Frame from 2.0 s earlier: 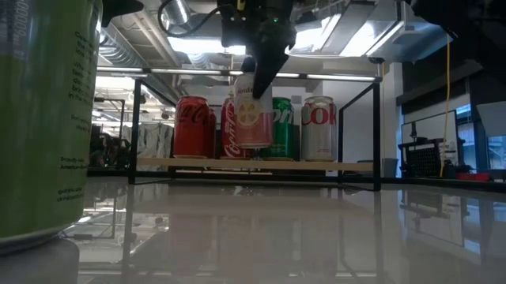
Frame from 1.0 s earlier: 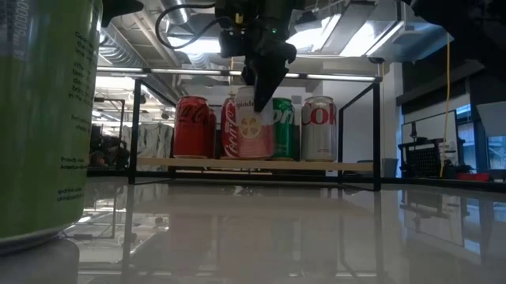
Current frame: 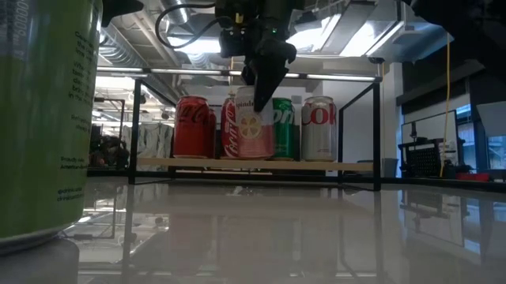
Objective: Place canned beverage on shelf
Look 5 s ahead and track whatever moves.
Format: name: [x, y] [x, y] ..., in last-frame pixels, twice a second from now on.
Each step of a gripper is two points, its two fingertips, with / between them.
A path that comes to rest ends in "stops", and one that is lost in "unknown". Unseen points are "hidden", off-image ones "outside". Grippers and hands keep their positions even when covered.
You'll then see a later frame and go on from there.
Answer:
left gripper: [138, 10]/[144, 6] [169, 34]/[176, 24] [199, 59]/[208, 43] [225, 82]/[236, 62] [235, 99]/[249, 82] [246, 117]/[262, 103] [250, 124]/[267, 111] stops
right gripper: [258, 111]/[250, 110] [257, 111]/[250, 110] [257, 111]/[250, 110] [257, 111]/[250, 110] [257, 111]/[250, 110] [257, 111]/[250, 110] [257, 111]/[249, 110] [258, 111]/[249, 110] [259, 112]/[248, 110] [255, 100]/[246, 100] [259, 89]/[254, 91]

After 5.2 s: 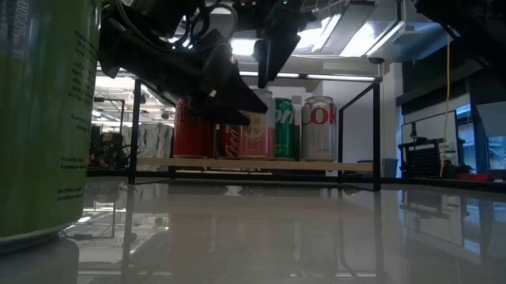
left gripper: [250, 122]/[268, 110] [232, 75]/[248, 69] [207, 14]/[221, 8] outside outside outside outside outside outside outside outside
right gripper: [263, 87]/[260, 88] [275, 53]/[275, 53] [273, 27]/[276, 24] outside outside outside outside outside outside outside outside

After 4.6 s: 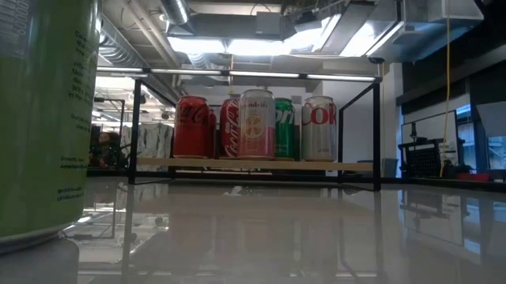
light green Sanzo can: [40, 112] [40, 112] [38, 112] [76, 95] [139, 98] [219, 115] [189, 115] [149, 109] [145, 119] [154, 136] [149, 138]
left gripper: outside outside outside outside outside [104, 51]/[111, 45] [89, 46]/[95, 41] [85, 50]/[91, 45] [98, 50]/[104, 45] stops
right gripper: outside outside outside outside outside [187, 75]/[210, 78] [156, 80]/[193, 84] [112, 75]/[168, 83] [117, 91]/[178, 101] [127, 111]/[188, 117] [122, 113]/[185, 119]

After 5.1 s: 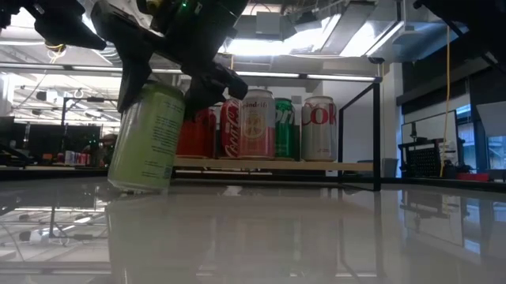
light green Sanzo can: [147, 137] [144, 137] [141, 137] [138, 137] stops
right gripper: [120, 112]/[183, 118] [111, 101]/[178, 113] [103, 91]/[173, 108] [92, 69]/[159, 87] [89, 63]/[140, 79] [81, 54]/[119, 72] [118, 47]/[132, 68] [134, 58]/[137, 76] [139, 92]/[149, 92] [134, 103]/[152, 100] [128, 109]/[157, 105]

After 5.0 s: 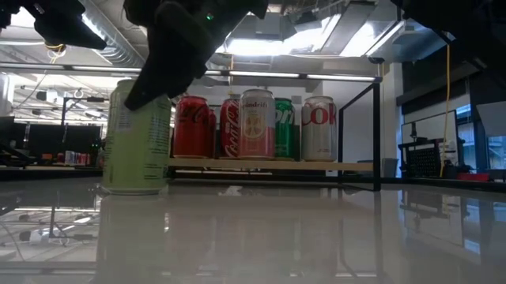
light green Sanzo can: [137, 137] [145, 137] [150, 137] [156, 138] [168, 141] [202, 141] [202, 143] [199, 143] [197, 143] [194, 143] [191, 143]
right gripper: [128, 109]/[157, 105] [127, 113]/[171, 110] [131, 111]/[180, 114] [137, 110]/[190, 118] [147, 114]/[197, 115] [178, 119]/[226, 114] [177, 121]/[227, 118] [175, 121]/[226, 118] [174, 120]/[224, 118] [171, 119]/[220, 118] [163, 116]/[217, 119]

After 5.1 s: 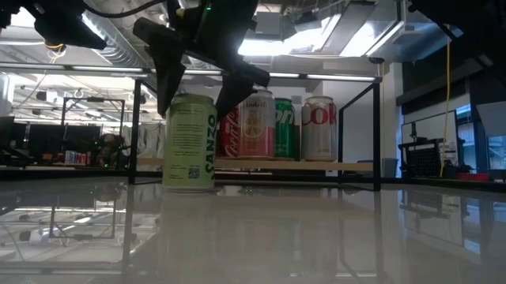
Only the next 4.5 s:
right gripper: [161, 115]/[217, 120] [152, 89]/[202, 98] [167, 74]/[180, 78] [175, 80]/[198, 95] [181, 94]/[213, 102] [179, 98]/[211, 106] [178, 106]/[207, 115] [181, 114]/[205, 124] stops

